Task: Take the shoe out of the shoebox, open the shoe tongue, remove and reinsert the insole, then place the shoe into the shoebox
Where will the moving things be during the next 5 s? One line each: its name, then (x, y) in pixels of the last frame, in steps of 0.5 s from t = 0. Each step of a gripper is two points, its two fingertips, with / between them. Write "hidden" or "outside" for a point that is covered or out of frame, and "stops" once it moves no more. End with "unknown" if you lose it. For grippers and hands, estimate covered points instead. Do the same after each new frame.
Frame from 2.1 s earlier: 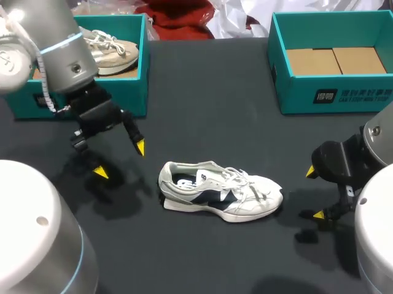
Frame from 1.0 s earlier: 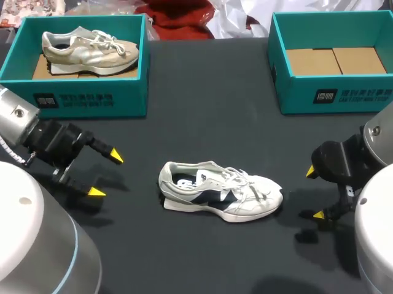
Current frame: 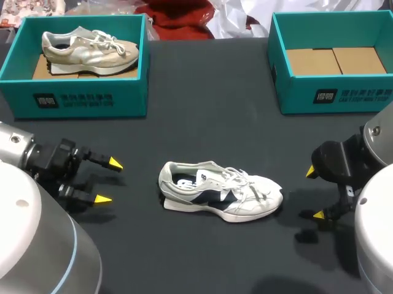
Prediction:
robot's left gripper: (120, 172)/(111, 201) (122, 172)/(115, 201) (133, 173)/(126, 203) (144, 172)/(138, 201) (149, 174)/(145, 201) (161, 174)/(157, 201) (168, 174)/(164, 201) (175, 175)/(171, 202) (181, 177)/(177, 204) (187, 178)/(183, 206) (191, 180)/(187, 205)

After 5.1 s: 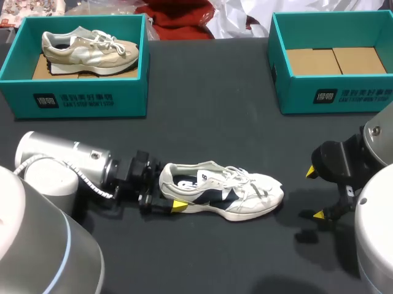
robot's right gripper: (317, 217)/(310, 181) (317, 217)/(310, 181) (317, 217)/(310, 181) (312, 215)/(309, 180) (261, 202)/(277, 172) (234, 192)/(257, 166) (200, 189)/(236, 173) (183, 190)/(220, 175) (188, 181)/(224, 171) (192, 179)/(229, 173) (187, 176)/(222, 169)

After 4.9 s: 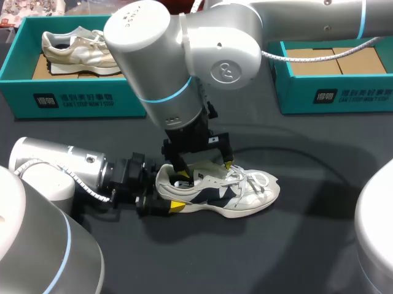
robot's right gripper: (190, 175)/(226, 168) (182, 182)/(215, 172) (186, 183)/(218, 171) (193, 184)/(223, 171) (199, 185)/(229, 172) (213, 178)/(244, 166) (215, 179)/(239, 173) (219, 175)/(226, 174) (226, 171)/(228, 170) (238, 172)/(240, 172) (254, 172)/(255, 171)

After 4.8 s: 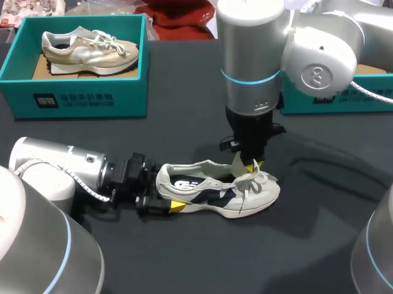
robot's right gripper: (250, 171)/(252, 170) (257, 171)/(259, 171) (265, 177)/(266, 176) (268, 179)/(275, 178) (267, 183)/(286, 181) (272, 178)/(291, 176) (277, 167)/(302, 159) (263, 148)/(271, 141) (244, 148)/(244, 148) (223, 166)/(223, 166) (204, 166)/(204, 166)

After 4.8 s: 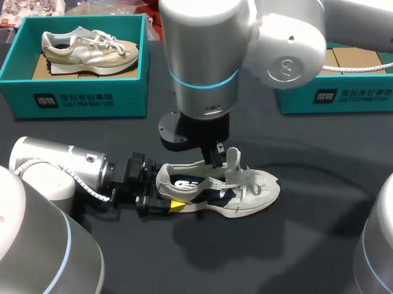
robot's right gripper: (210, 166)/(210, 166) (193, 174)/(193, 174) (191, 176)/(191, 176) (195, 182)/(195, 182) (193, 183)/(193, 183) (199, 190)/(199, 190) (209, 192)/(210, 185) (210, 195)/(210, 183) (210, 197)/(210, 187) stops

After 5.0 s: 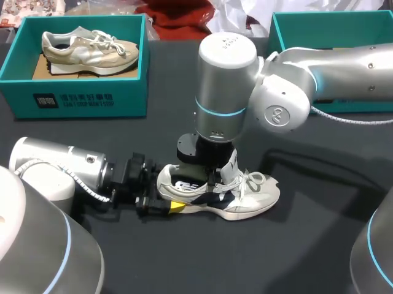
black insole with blue edge: (220, 193) (219, 193) (219, 193) (218, 190) (215, 186) (207, 183) (199, 181) stops
robot's right gripper: (210, 195)/(211, 188) (211, 193)/(211, 191) (211, 194)/(211, 193) (217, 189)/(217, 188) (215, 177)/(215, 176) (200, 175)/(199, 174) (192, 178)/(190, 173) (192, 179)/(189, 169) (195, 184)/(189, 160) (187, 184)/(183, 162) (188, 178)/(185, 165)

